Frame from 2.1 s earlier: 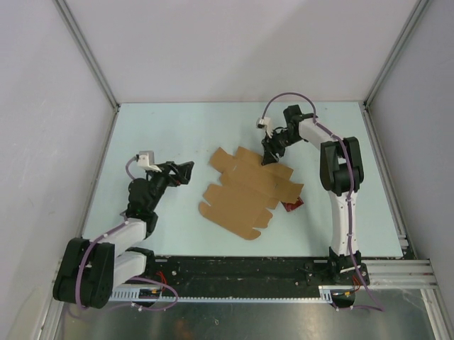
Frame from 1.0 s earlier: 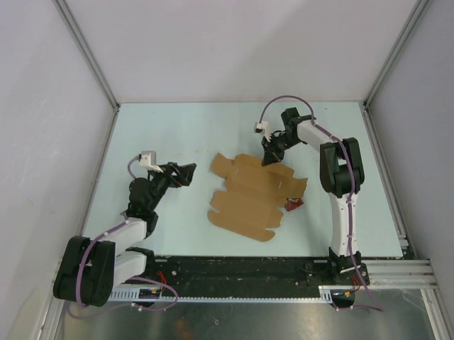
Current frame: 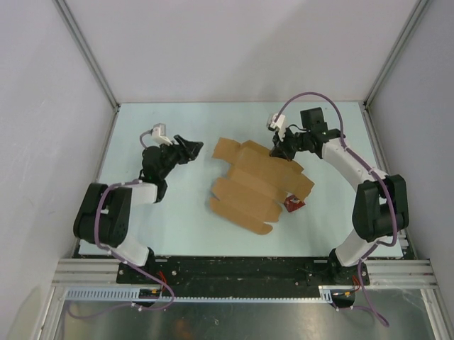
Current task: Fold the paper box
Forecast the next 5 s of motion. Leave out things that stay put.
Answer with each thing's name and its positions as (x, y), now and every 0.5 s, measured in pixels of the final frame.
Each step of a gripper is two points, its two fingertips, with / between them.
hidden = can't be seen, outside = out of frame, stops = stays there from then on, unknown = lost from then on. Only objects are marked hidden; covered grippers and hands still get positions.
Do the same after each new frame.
brown cardboard box blank: (259, 184) (259, 187) (260, 189) (260, 189) (261, 194) (263, 201) (267, 205) (268, 205) (268, 208) (267, 211) (267, 213)
small red packet: (294, 203) (294, 203) (294, 203) (294, 203) (295, 204) (297, 207) (300, 208) (300, 208) (301, 209) stops
robot's left gripper: (192, 145)/(202, 143) (209, 148)/(215, 147) (221, 155)/(225, 156) (224, 165)/(227, 167) (225, 166)/(228, 168) (229, 171)/(232, 173) (234, 179)/(237, 181) (235, 180)/(239, 184) (237, 181)/(242, 186) (235, 184)/(240, 190) (238, 187)/(243, 193)
robot's right gripper: (270, 154)/(270, 154) (269, 158)/(269, 158) (269, 158)/(269, 158) (269, 157)/(269, 157) (267, 164)/(267, 164) (269, 168)/(269, 168) (271, 170)/(271, 170) (270, 171)/(270, 171) (270, 173)/(270, 173) (270, 177)/(270, 177) (271, 180)/(271, 180)

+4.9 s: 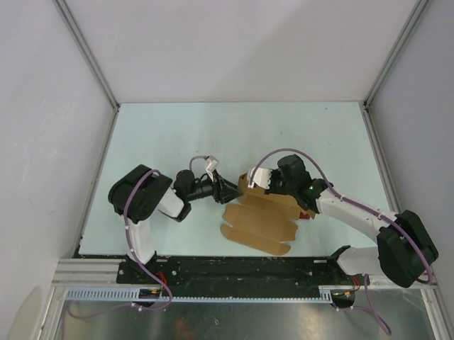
robot's left gripper: (238, 187)/(243, 192) (237, 189)/(242, 196) (237, 193)/(243, 200) (236, 193)/(243, 200) (238, 195)/(246, 202) (239, 196)/(247, 204) (240, 193)/(250, 202) (243, 189)/(253, 197) (245, 188)/(251, 192) (248, 188)/(248, 188) (247, 190)/(252, 193)
robot's right gripper: (271, 179)/(271, 179) (271, 182)/(271, 182) (270, 185)/(270, 185) (269, 188)/(269, 188) (269, 190)/(269, 190) (270, 191)/(270, 191) (269, 192)/(269, 192) (269, 194)/(269, 193) (268, 196)/(269, 194) (268, 199)/(268, 194) (267, 201)/(267, 195)

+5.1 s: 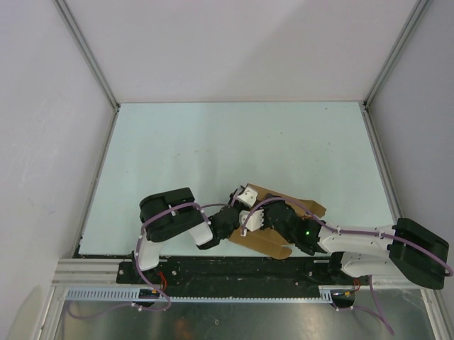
brown cardboard box blank: (273, 220) (268, 217) (263, 215) (257, 212) (252, 210) (248, 208) stops
robot's left gripper: (247, 190)/(252, 193) (250, 189)/(250, 189) (244, 188)/(244, 188) (230, 185)/(230, 185) (221, 183)/(222, 183) (211, 190)/(219, 193) (214, 191)/(224, 195) (217, 197)/(227, 203) (211, 183)/(221, 189) (199, 184)/(208, 188) (205, 182)/(214, 185)
robot's right gripper: (267, 201)/(267, 195) (269, 201)/(270, 191) (266, 194)/(269, 180) (284, 165)/(294, 153) (281, 163)/(291, 151) (281, 165)/(290, 154) (276, 164)/(286, 152) (265, 160)/(273, 149) (255, 165)/(259, 158) (250, 175)/(251, 172) (250, 183)/(252, 180)

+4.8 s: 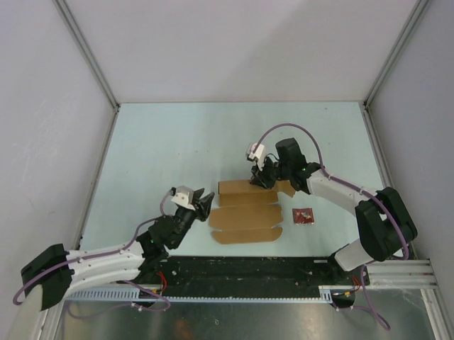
robot's left gripper: (204, 188)/(213, 192) (216, 176)/(225, 180) (253, 195)/(258, 202) (271, 202)/(275, 208) (272, 202)/(276, 206) (271, 204)/(275, 208) (274, 209)/(277, 213) (274, 210)/(277, 213) (278, 203)/(280, 205) (276, 201)/(279, 204) (277, 192)/(282, 197)
robot's right gripper: (250, 182)/(251, 179) (254, 179)/(257, 172) (286, 158)/(294, 150) (290, 173)/(299, 164) (289, 181)/(294, 175) (288, 183)/(293, 177) (290, 183)/(291, 182) (286, 184)/(286, 184) (284, 185)/(284, 185) (284, 183)/(284, 183) (284, 177)/(284, 177)

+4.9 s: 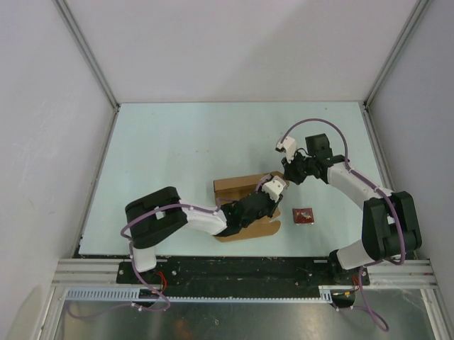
robot's left gripper: (277, 194)/(282, 198) (268, 201)/(272, 205) (266, 203)/(269, 207) (268, 197)/(272, 199) (272, 194)/(276, 196) (273, 194)/(276, 196) (273, 194)/(276, 195) (272, 195)/(275, 196) (279, 195)/(282, 199) (262, 188)/(266, 191) (247, 179)/(250, 181)
robot's right gripper: (284, 177)/(284, 177) (284, 170)/(284, 170) (282, 166)/(282, 166) (280, 166)/(280, 166) (280, 167)/(280, 167) (279, 170)/(279, 170) (278, 179)/(278, 179) (279, 184)/(279, 184) stops

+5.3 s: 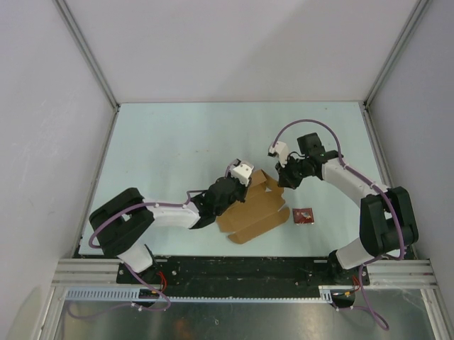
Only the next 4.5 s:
robot's right gripper: (279, 185)/(279, 185) (274, 191)/(277, 186) (272, 193)/(274, 187) (267, 197)/(269, 192) (264, 198)/(266, 193) (259, 197)/(261, 191) (272, 190)/(274, 182) (278, 183)/(281, 172) (275, 185)/(278, 172) (269, 188)/(270, 175)

